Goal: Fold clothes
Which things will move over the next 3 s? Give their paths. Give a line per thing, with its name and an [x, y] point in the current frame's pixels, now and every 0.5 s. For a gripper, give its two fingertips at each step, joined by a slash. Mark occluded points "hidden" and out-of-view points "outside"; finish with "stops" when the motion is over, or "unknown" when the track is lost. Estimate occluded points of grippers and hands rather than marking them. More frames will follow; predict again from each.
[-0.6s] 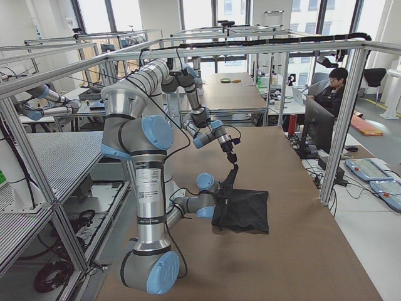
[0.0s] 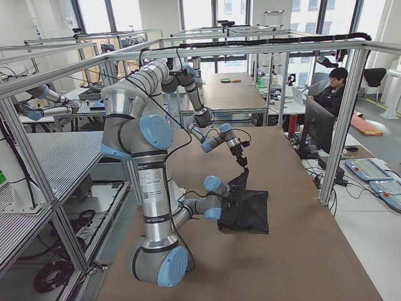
left gripper: [239, 205]/[240, 203] [242, 206]/[243, 204] [246, 207]/[247, 206] [247, 207]/[251, 203] [249, 207]/[255, 203] [268, 226]/[273, 220] [301, 265]/[305, 257]
right gripper: [244, 167]/[246, 167] [248, 168]/[250, 168] [251, 169]/[253, 169] [255, 165]/[260, 164] [258, 154]/[264, 153] [259, 141]/[263, 140] [258, 130]/[260, 129]

